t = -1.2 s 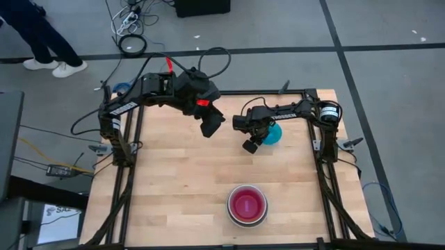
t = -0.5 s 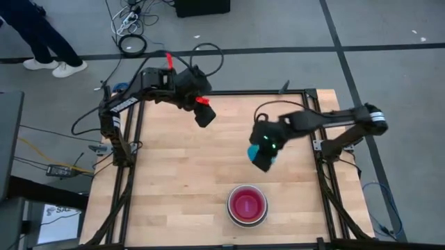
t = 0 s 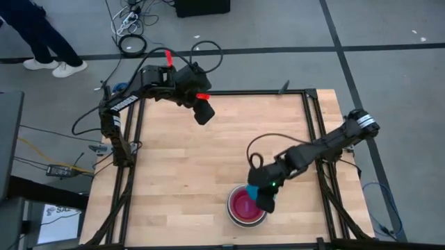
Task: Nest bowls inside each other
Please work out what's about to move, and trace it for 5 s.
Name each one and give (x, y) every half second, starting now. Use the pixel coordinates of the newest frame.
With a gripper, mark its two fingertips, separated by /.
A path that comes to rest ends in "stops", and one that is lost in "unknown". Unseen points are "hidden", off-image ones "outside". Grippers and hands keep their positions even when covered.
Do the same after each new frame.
blue bowl: (261, 190) (253, 199) (247, 204) stops
robot's left gripper: (206, 101)/(209, 105) (206, 101)/(209, 106) (206, 101)/(209, 106) (203, 102)/(205, 107) (178, 80)/(180, 85) (120, 65)/(119, 71) (104, 84)/(102, 91) (94, 100)/(91, 106) (141, 113)/(139, 118) (146, 119)/(143, 124) (159, 133)/(156, 136)
robot's right gripper: (258, 202)/(258, 202) (252, 210)/(253, 207) (246, 202)/(248, 198) (242, 183)/(244, 180) (233, 156)/(232, 152) (301, 102)/(298, 97) (336, 86)/(334, 81) (336, 95)/(333, 90) (365, 96)/(362, 91) (349, 110)/(346, 105) (313, 127)/(311, 123)

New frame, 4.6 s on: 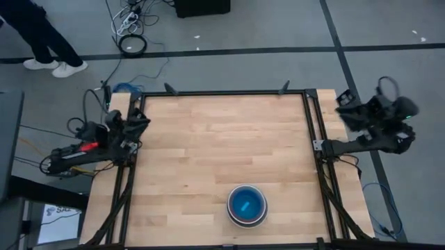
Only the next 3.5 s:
robot's left gripper: (150, 120)/(148, 125) (162, 135)/(159, 138) (170, 138)/(168, 142) (176, 146)/(175, 150) stops
robot's right gripper: (340, 114)/(337, 109) (309, 129)/(306, 125) (294, 148)/(291, 144) (279, 160)/(278, 156) (275, 157)/(274, 153) stops

